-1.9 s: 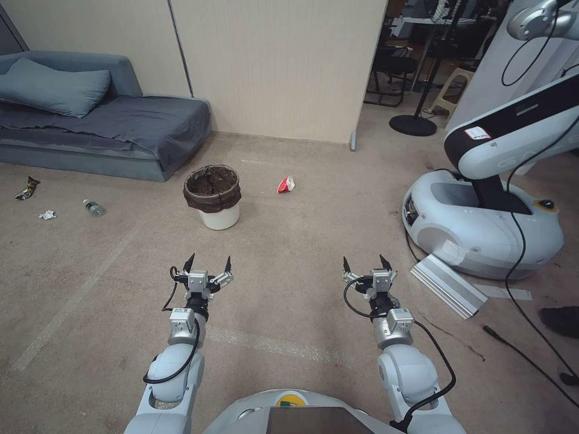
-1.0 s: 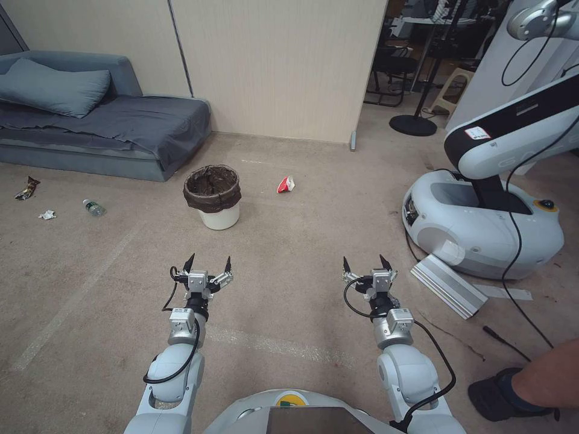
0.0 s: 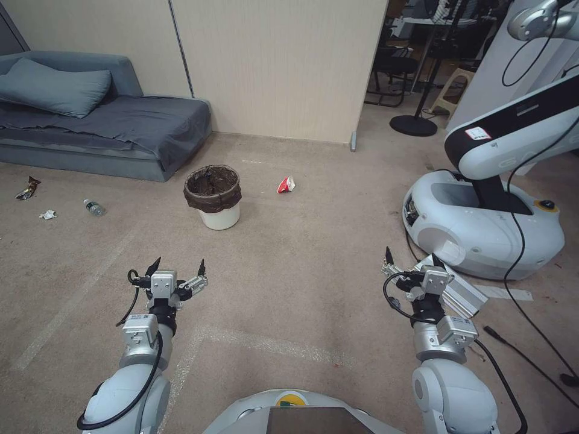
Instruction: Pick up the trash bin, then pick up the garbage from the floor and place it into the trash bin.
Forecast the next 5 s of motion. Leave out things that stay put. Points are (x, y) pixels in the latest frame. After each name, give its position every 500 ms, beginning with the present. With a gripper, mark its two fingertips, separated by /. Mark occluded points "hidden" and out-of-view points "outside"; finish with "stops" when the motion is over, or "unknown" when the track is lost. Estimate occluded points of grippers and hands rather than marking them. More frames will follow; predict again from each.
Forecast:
white trash bin with dark liner: (214, 197) (212, 199) (211, 201) (210, 207) (206, 217) (202, 229) (197, 244) (190, 263) (183, 288) (178, 301) (175, 309)
crushed red paper cup: (286, 185) (285, 187) (284, 188) (285, 192) (286, 200) (287, 209) (288, 220) (289, 233) (289, 250) (290, 259) (290, 264)
robot's left gripper: (161, 259)/(204, 259) (163, 261)/(206, 261) (161, 262)/(204, 262) (160, 261)/(204, 261) (159, 260)/(202, 260) (158, 260)/(201, 259) (155, 259)/(199, 258) (153, 258)/(198, 257) (152, 259)/(197, 258) (143, 262)/(189, 259) (112, 267)/(158, 260)

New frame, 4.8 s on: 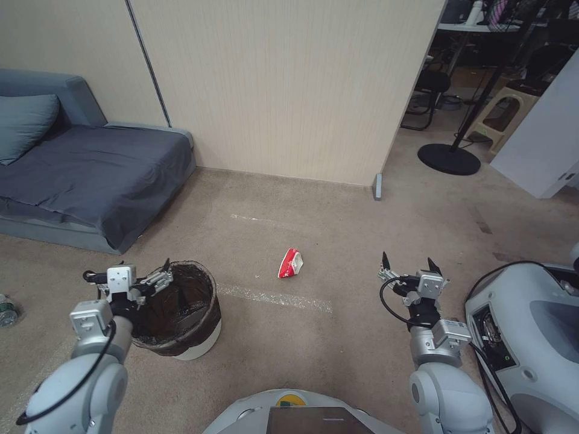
white trash bin with dark liner: (175, 309) (175, 309) (175, 309) (175, 309) (175, 309) (174, 310) (176, 311) (186, 305) (200, 296) (209, 288) (202, 285)
robot's left gripper: (118, 263)/(165, 257) (113, 283)/(158, 274) (113, 298)/(157, 288) (108, 309)/(151, 296) (112, 316)/(154, 304) (117, 320)/(147, 311) (132, 314)/(140, 311) (135, 311)/(141, 309) (165, 284)/(166, 284) (173, 271)/(175, 271) (157, 271)/(159, 270)
robot's right gripper: (428, 260)/(385, 254) (426, 263)/(384, 256) (423, 266)/(383, 259) (423, 269)/(383, 261) (422, 270)/(382, 263) (423, 272)/(382, 265) (423, 271)/(383, 264) (424, 270)/(383, 263) (430, 268)/(388, 260) (429, 265)/(387, 258) (428, 263)/(385, 258)

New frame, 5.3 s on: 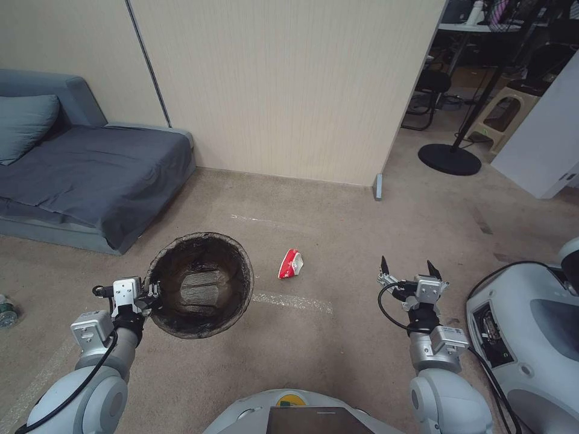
white trash bin with dark liner: (199, 285) (198, 286) (195, 285) (194, 283) (193, 278) (190, 273) stops
crushed red paper cup: (290, 264) (289, 271) (290, 281) (290, 292) (290, 299) stops
robot's left gripper: (158, 271)/(159, 271) (156, 272)/(158, 272) (154, 272)/(155, 271) (153, 271)/(155, 270) (151, 265)/(153, 265) (146, 260)/(148, 259) stops
robot's right gripper: (427, 263)/(384, 258) (426, 263)/(383, 259) (425, 264)/(382, 259) (424, 264)/(381, 260) (422, 263)/(380, 258) (393, 251)/(358, 248) (344, 265)/(316, 262) (322, 273)/(298, 266) (318, 285)/(293, 278) (307, 301)/(282, 294) (296, 306)/(277, 300)

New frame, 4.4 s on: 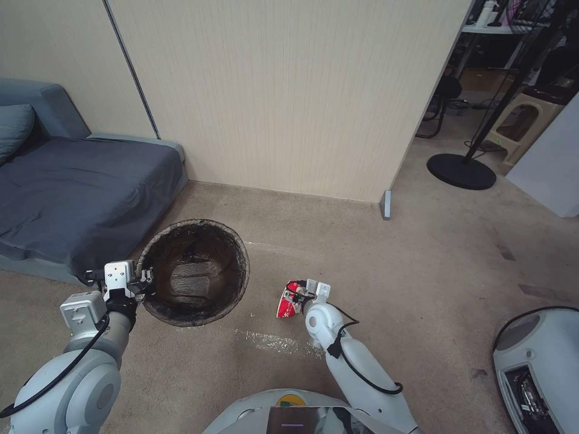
white trash bin with dark liner: (193, 272) (193, 274) (193, 275) (195, 276) (197, 276) (200, 278) (202, 278) stops
crushed red paper cup: (290, 299) (288, 299) (286, 298) (290, 288) (303, 263) (311, 229) (281, 221) (234, 247) (219, 264) (214, 282) (209, 287)
robot's left gripper: (149, 257)/(151, 257) (149, 258)/(151, 258) (150, 260)/(152, 260) (151, 260)/(153, 260) (154, 261)/(155, 261) (159, 262)/(161, 261) (162, 260)/(163, 260) stops
robot's right gripper: (310, 299)/(285, 292) (298, 306)/(277, 299) (289, 304)/(281, 301) (284, 301)/(284, 301) (300, 281)/(300, 281) (318, 228)/(318, 228) (294, 221)/(294, 222) (245, 254)/(245, 254) (230, 269)/(229, 270) (235, 265)/(217, 279) (273, 217)/(241, 236)

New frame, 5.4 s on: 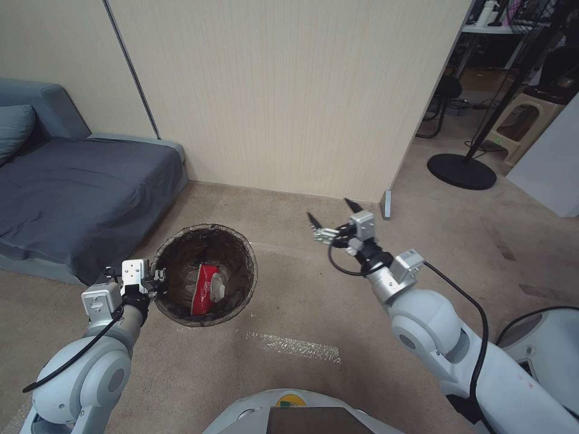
robot's right gripper: (350, 201)/(315, 213) (398, 237)/(356, 240) (397, 245)/(355, 245) (392, 246)/(351, 248) (390, 249)/(349, 250) (388, 251)/(348, 252) stops

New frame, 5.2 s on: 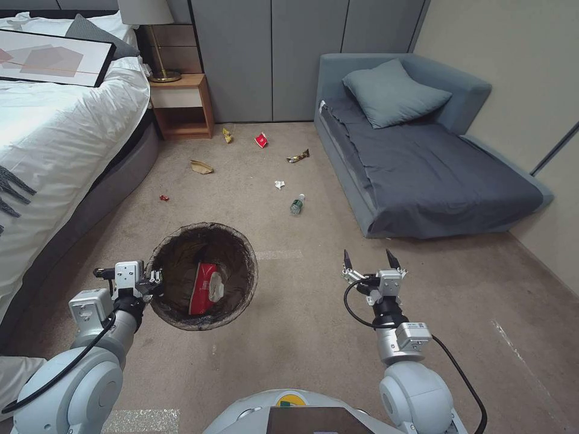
robot's right gripper: (385, 251)/(346, 252) (386, 252)/(346, 252) (384, 254)/(345, 253) (384, 254)/(345, 253) (384, 253)/(345, 253) (382, 254)/(343, 254) (380, 254)/(341, 254) (377, 254)/(339, 253) (358, 260)/(327, 257) (340, 264)/(315, 257) (330, 275)/(304, 269)

